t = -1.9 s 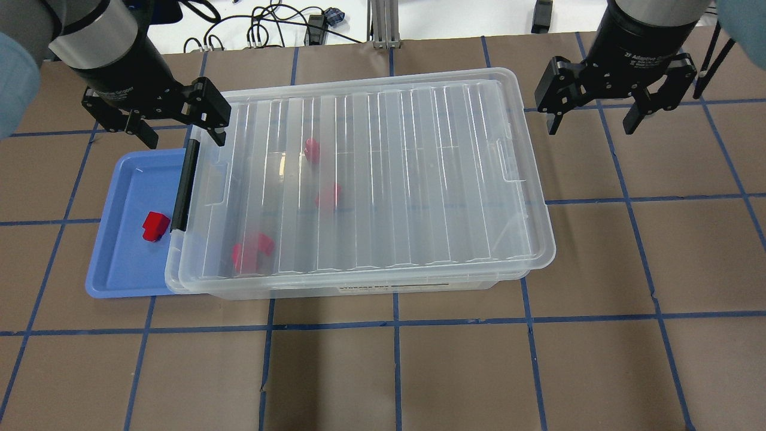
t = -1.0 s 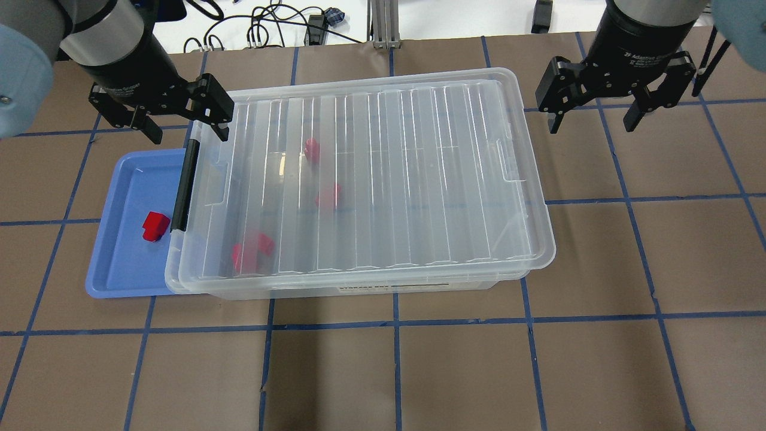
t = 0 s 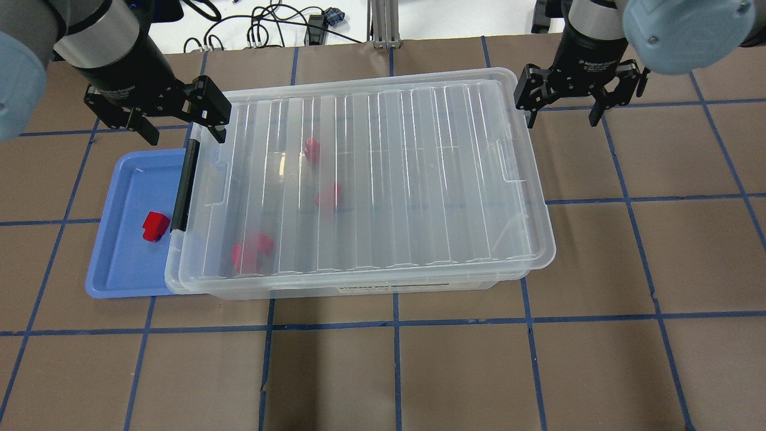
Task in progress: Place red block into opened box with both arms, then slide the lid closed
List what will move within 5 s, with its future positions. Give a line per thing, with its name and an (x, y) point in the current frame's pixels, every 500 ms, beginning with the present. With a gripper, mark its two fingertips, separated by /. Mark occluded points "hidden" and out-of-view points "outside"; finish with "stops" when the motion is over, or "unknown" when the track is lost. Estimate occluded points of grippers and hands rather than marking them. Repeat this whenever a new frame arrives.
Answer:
clear plastic lid: (360, 178) (360, 178) (360, 178) (360, 178) (383, 176) (416, 174) (448, 171) (462, 171) (464, 171) (465, 171) (472, 172)
red block: (154, 226) (154, 226) (154, 226) (154, 226) (154, 226) (154, 226) (154, 226) (152, 223) (138, 194) (133, 147) (176, 160)
robot's left gripper: (160, 140)/(221, 137) (141, 149)/(201, 145) (91, 191)/(145, 180) (81, 188)/(128, 177) (100, 185)/(142, 183) (120, 197)/(159, 201) (138, 219)/(175, 223) (149, 220)/(166, 222) (130, 189)/(145, 190) (128, 135)/(145, 137) (192, 139)/(210, 139)
robot's right gripper: (531, 125)/(589, 123) (523, 133)/(576, 131) (519, 144)/(571, 143) (518, 150)/(569, 148) (539, 148)/(590, 144) (580, 143)/(631, 137) (611, 141)/(662, 132) (639, 140)/(688, 127) (649, 138)/(699, 125) (627, 135)/(674, 122) (620, 142)/(666, 131)

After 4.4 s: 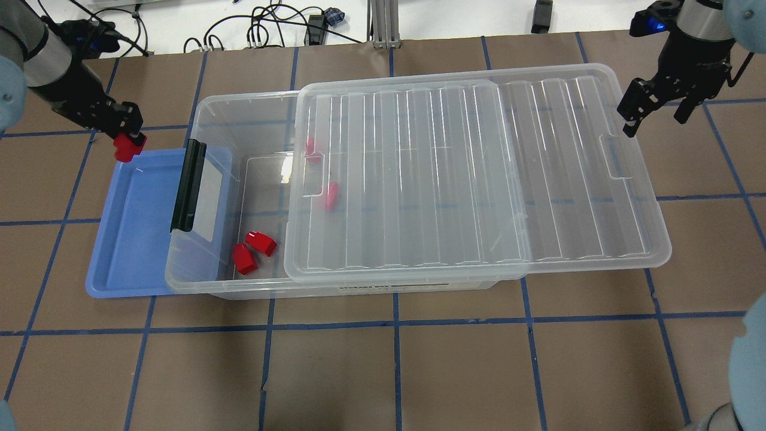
clear plastic lid: (464, 171) (472, 172) (479, 172) stops
red block: (128, 146) (171, 159) (214, 172) (243, 181) (257, 188) (268, 197) (275, 198) stops
robot's left gripper: (124, 140)/(141, 142) (185, 136)/(204, 136) (220, 158)/(238, 157) (237, 181)/(254, 179) (252, 185)/(268, 183) (262, 193)/(277, 191) (270, 194)/(285, 192) (256, 188)/(286, 185) (238, 176)/(282, 171) (202, 146)/(254, 141) (150, 125)/(215, 122)
robot's right gripper: (630, 133)/(677, 121) (620, 141)/(666, 130) (632, 145)/(677, 133) (646, 145)/(690, 132) (647, 139)/(692, 126) (654, 116)/(705, 105) (658, 103)/(712, 93) (658, 105)/(713, 94) (666, 103)/(722, 92) (672, 107)/(728, 98) (672, 120)/(726, 114)

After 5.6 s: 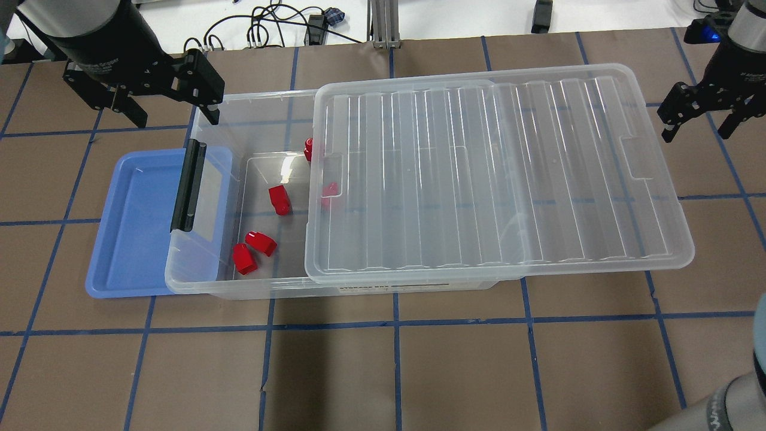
clear plastic lid: (485, 171) (481, 171) (460, 171) (423, 173) (392, 175) (371, 177) stops
robot's right gripper: (668, 138)/(720, 135) (661, 143)/(713, 141) (635, 139)/(688, 137) (598, 138)/(651, 137) (560, 137)/(613, 140) (545, 139)/(597, 142) (543, 138)/(595, 141) (545, 133)/(597, 136) (555, 110)/(611, 113) (553, 95)/(616, 97) (529, 114)/(592, 115)

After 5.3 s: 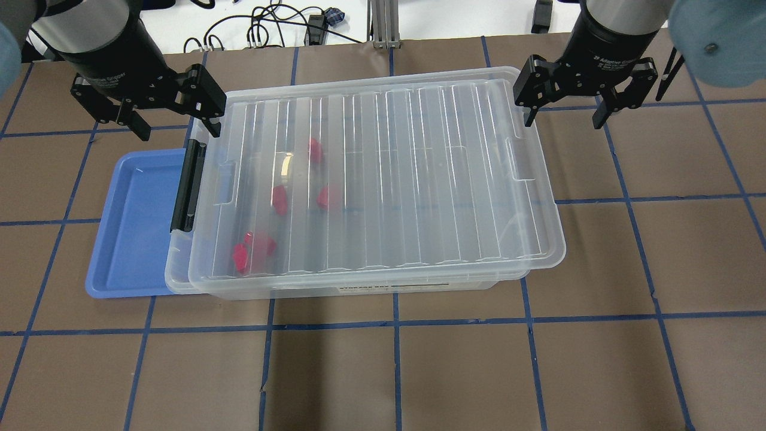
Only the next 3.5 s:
robot's right gripper: (530, 122)/(593, 124) (547, 124)/(613, 125) stops

